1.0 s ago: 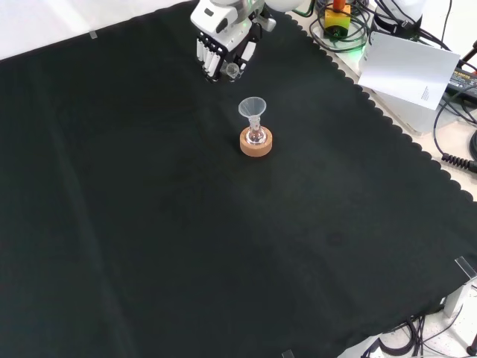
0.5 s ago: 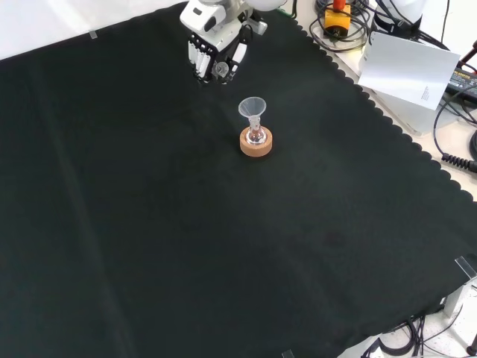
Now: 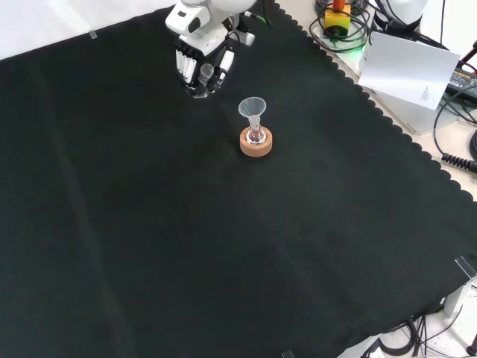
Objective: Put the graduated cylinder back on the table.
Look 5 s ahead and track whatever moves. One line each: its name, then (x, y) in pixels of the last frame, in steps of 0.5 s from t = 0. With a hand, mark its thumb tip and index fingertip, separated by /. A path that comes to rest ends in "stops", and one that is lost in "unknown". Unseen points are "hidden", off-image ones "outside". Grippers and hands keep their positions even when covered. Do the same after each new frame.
clear graduated cylinder: (203, 81) (192, 84) (181, 69) (162, 33) (159, 32) (172, 69) (185, 106) (181, 110) (178, 112) stops
five-fingered robot hand: (212, 91)/(195, 89) (201, 94)/(184, 91) (190, 78)/(173, 74) (172, 40)/(154, 35) (170, 36)/(151, 29) (182, 75)/(164, 69) (195, 114)/(177, 109) (190, 118)/(173, 114) (187, 120)/(170, 116) (187, 120)/(166, 117) (188, 118)/(157, 117)

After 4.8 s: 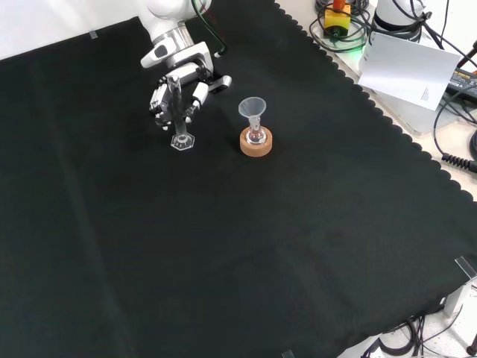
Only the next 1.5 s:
five-fingered robot hand: (187, 120)/(161, 119) (189, 115)/(150, 115) (184, 98)/(139, 93) (184, 63)/(137, 54)

